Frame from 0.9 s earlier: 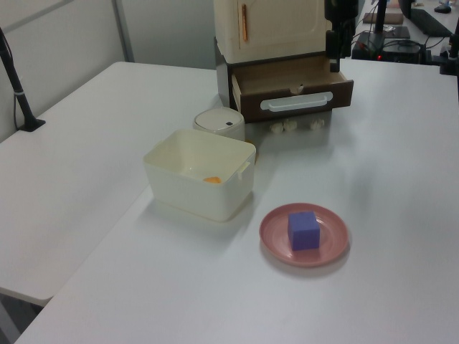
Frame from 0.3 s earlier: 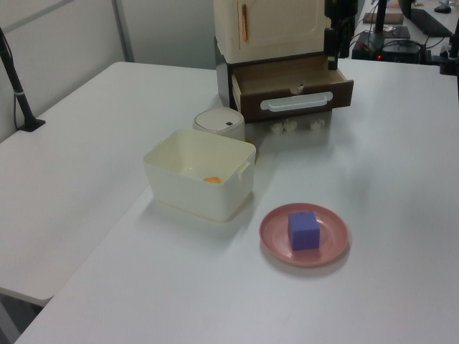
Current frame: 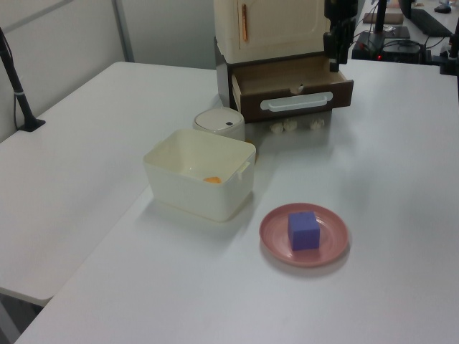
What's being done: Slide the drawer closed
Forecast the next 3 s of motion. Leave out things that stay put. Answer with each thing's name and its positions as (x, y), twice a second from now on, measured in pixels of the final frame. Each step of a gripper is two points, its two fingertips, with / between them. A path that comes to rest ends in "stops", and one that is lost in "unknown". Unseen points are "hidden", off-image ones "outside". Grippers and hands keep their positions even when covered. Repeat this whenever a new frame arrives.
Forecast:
brown drawer with white handle: (289, 85) (289, 85) (290, 84) (283, 70) (278, 61) stops
gripper: (343, 63)/(334, 71) (322, 92)/(321, 92) (304, 118)/(303, 118) (295, 95)/(294, 95) (292, 76)/(289, 76) (316, 75)/(303, 80) (333, 56)/(323, 69)

